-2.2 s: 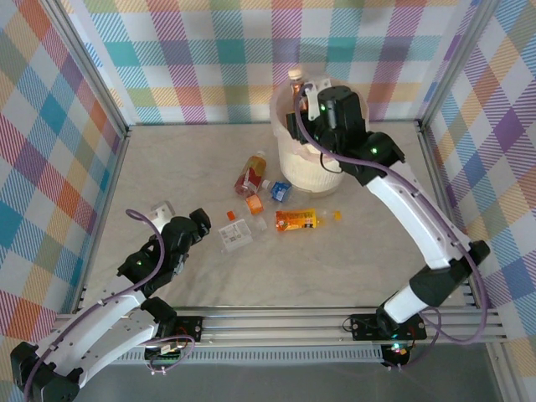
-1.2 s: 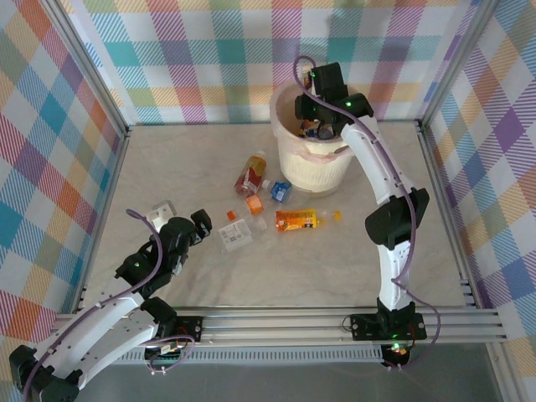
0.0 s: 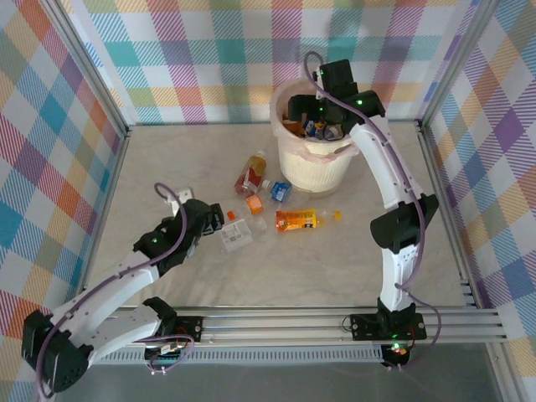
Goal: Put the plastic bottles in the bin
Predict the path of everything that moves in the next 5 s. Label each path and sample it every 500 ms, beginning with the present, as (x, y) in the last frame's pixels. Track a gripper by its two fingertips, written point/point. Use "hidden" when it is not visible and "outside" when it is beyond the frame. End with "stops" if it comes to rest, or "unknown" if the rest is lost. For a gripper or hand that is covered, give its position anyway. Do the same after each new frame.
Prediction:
bottle with red and gold label: (250, 174) (250, 174) (250, 174) (250, 174) (246, 172) (240, 168) (236, 166) (226, 141) (223, 106) (256, 81) (299, 67)
robot's left gripper: (181, 217)/(213, 209) (209, 195)/(240, 194) (230, 176)/(258, 177) (237, 174)/(262, 175) (229, 176)/(252, 175) (224, 180)/(247, 178) (226, 181)/(241, 179) (218, 163)/(236, 160) (212, 137)/(232, 132) (240, 100)/(261, 97) (289, 98)/(309, 99)
robot's right gripper: (295, 110)/(326, 111) (312, 123)/(345, 123) (331, 160)/(364, 162) (336, 172)/(369, 176) (335, 173)/(368, 177) (334, 174)/(367, 178) (333, 174)/(366, 179) (333, 178)/(366, 183) (336, 184)/(368, 188) (338, 191)/(370, 195) (339, 196)/(370, 201)

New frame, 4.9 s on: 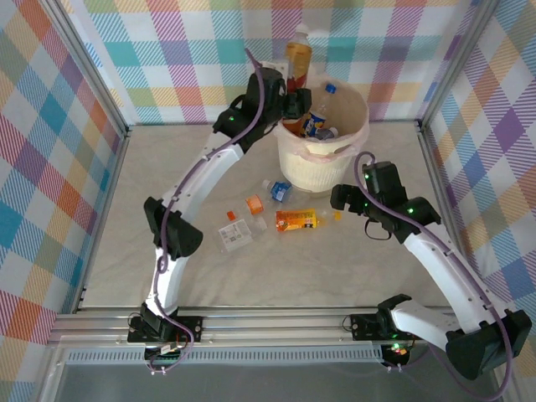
bottle with red and gold label: (297, 64) (304, 75) (307, 77) (312, 94) (320, 122) (322, 129) stops
robot's left gripper: (286, 93)/(306, 94) (292, 105)/(311, 107) (293, 104)/(312, 106) (299, 105)/(318, 107) (299, 109)/(328, 113) (299, 107)/(329, 111) (281, 75)/(315, 80) (237, 121)/(272, 124) (196, 183)/(228, 178) (177, 211)/(208, 201) (176, 213)/(207, 202)
robot's right gripper: (338, 194)/(370, 199) (339, 197)/(371, 203) (339, 198)/(371, 204) (340, 199)/(371, 205) (340, 200)/(371, 206) (339, 200)/(371, 206) (338, 201)/(369, 206) (335, 205)/(366, 209) (315, 216)/(345, 216) (291, 229)/(318, 219) (284, 223)/(309, 209)

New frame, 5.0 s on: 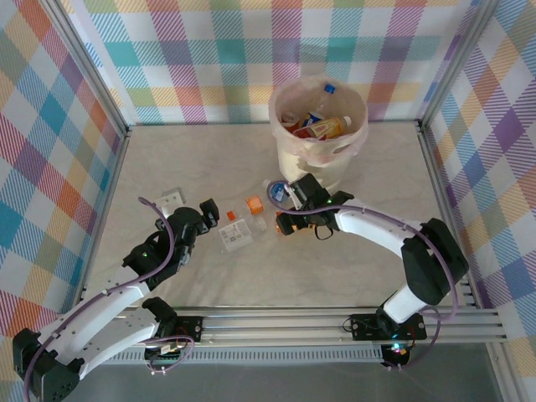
orange juice bottle with yellow cap: (306, 219) (307, 222) (308, 224) (306, 232) (300, 240) (297, 237) (296, 222) (293, 153) (297, 99) (305, 83) (303, 95)
robot's right gripper: (284, 223)/(309, 209) (283, 223)/(306, 207) (285, 228)/(308, 213) (286, 237)/(311, 223) (285, 246)/(307, 233) (290, 246)/(302, 239) (285, 221)/(296, 215) (281, 147)/(294, 139) (288, 88)/(302, 82) (297, 73)/(310, 70) (295, 85)/(310, 83)

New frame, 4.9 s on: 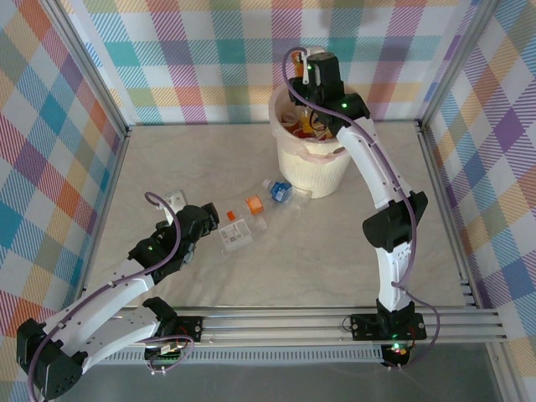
orange juice bottle with yellow cap: (303, 94) (301, 102) (300, 111) stops
robot's left gripper: (175, 218)/(206, 207) (176, 219)/(207, 208) (176, 219)/(207, 208) (179, 215)/(212, 210) (183, 219)/(216, 217) (187, 216)/(219, 213) (182, 217)/(214, 211) (176, 217)/(208, 209) stops
robot's right gripper: (295, 83)/(310, 81) (293, 94)/(313, 93) (298, 102)/(325, 102) (305, 96)/(339, 97) (318, 156)/(352, 155) (298, 208)/(329, 197) (285, 219)/(311, 204) (279, 214)/(302, 197) (275, 209)/(296, 190) (278, 207)/(296, 189) (280, 209)/(296, 193)

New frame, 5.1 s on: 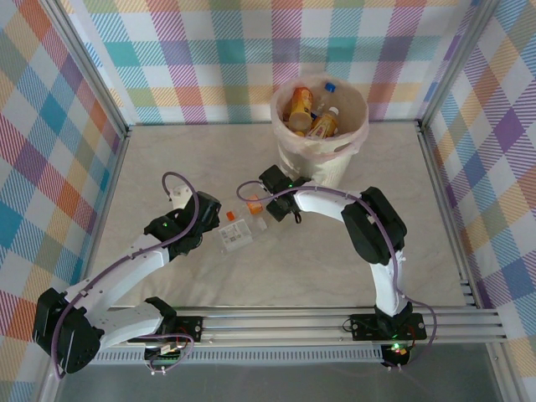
water bottle with blue label: hidden hidden (291, 198) (295, 183) (299, 145) (306, 100) (315, 93) (318, 98) (322, 106) (323, 109) (324, 110)
robot's left gripper: (172, 219)/(204, 210) (171, 219)/(203, 210) (172, 220)/(204, 210) (172, 220)/(204, 210) (175, 219)/(207, 209) (179, 217)/(211, 208) (179, 217)/(211, 208) (180, 217)/(211, 209) (181, 217)/(212, 209) (181, 217)/(212, 209) (184, 222)/(215, 215)
robot's right gripper: (280, 209)/(296, 193) (285, 213)/(298, 202) (294, 212)/(308, 203) (293, 205)/(309, 197) (297, 164)/(316, 155) (298, 120)/(318, 114) (312, 104)/(330, 101) (311, 111)/(329, 109) (310, 113)/(335, 111) (309, 115)/(341, 112) (316, 128)/(349, 127)

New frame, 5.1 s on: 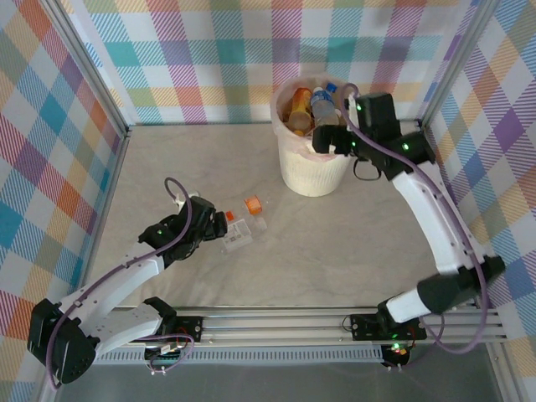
clear bottle with white label: (240, 234) (240, 234) (244, 234) (259, 236) (274, 237) (275, 238) (275, 238) (275, 239) (275, 239) (277, 240) (286, 242)
robot's left gripper: (185, 225)/(217, 219) (200, 227)/(230, 226) (214, 229)/(243, 229) (233, 240)/(259, 238) (253, 238)/(277, 236) (203, 228)/(231, 218) (193, 231)/(224, 223) (194, 232)/(225, 225) (199, 233)/(230, 227) stops
robot's right gripper: (319, 137)/(353, 137) (326, 190)/(356, 195) (317, 224)/(344, 233) (308, 236)/(333, 247) (305, 236)/(330, 248) (283, 237)/(311, 246) (271, 233)/(299, 243) (267, 228)/(294, 239) (263, 226)/(290, 236) (274, 230)/(303, 235) (281, 231)/(310, 239)

